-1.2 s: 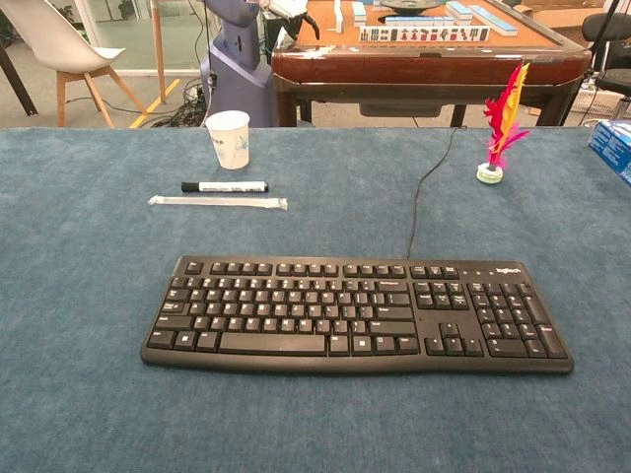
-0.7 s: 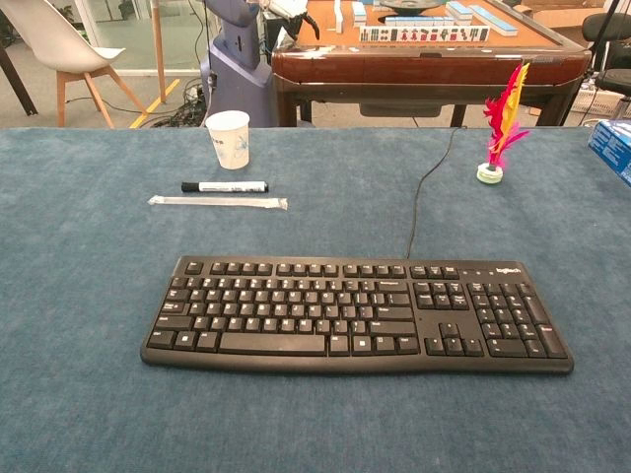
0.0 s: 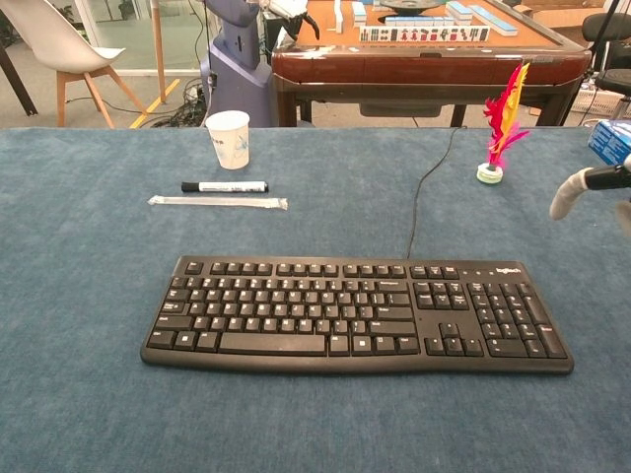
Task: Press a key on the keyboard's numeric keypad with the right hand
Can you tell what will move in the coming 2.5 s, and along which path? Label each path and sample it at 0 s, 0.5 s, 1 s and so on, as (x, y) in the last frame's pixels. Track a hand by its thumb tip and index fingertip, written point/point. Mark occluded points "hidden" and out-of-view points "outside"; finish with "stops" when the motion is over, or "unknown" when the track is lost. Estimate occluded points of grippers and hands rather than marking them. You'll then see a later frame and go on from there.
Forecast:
right robot hand: (618, 207)/(556, 215) (547, 251)/(501, 260) (534, 266)/(494, 275) (513, 271)/(476, 283) (511, 277)/(475, 288) (557, 219)/(507, 228)

